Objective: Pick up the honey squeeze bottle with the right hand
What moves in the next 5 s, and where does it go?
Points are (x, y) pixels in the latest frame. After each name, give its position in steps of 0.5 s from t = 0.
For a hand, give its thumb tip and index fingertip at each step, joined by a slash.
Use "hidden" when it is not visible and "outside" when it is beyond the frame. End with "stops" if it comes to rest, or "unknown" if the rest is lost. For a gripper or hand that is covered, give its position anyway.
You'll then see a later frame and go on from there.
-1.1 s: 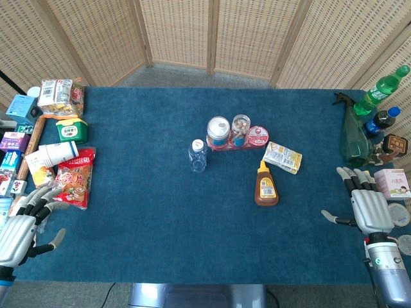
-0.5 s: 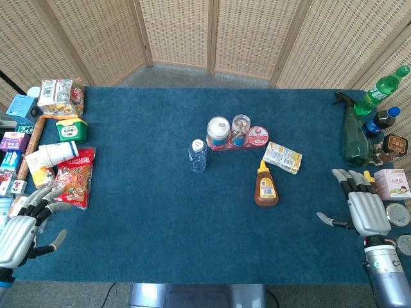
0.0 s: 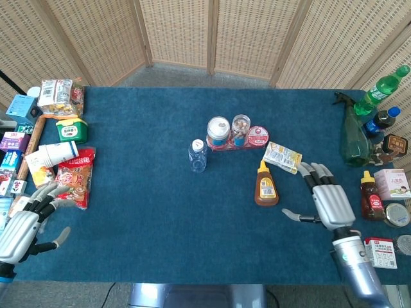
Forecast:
honey squeeze bottle with yellow label: (266, 186) (266, 186) (266, 186) (266, 186) (268, 183) (279, 175) (278, 175) (278, 176) (277, 182) (279, 178) (280, 163)
right robot hand: (282, 210)/(297, 165) (255, 206)/(266, 161) (243, 199)/(255, 157) (248, 195)/(260, 155) (259, 196)/(271, 157) (281, 187)/(298, 150) (265, 201)/(277, 162) (261, 198)/(273, 160) (271, 199)/(279, 166) (273, 197)/(283, 163) (269, 184)/(278, 143)

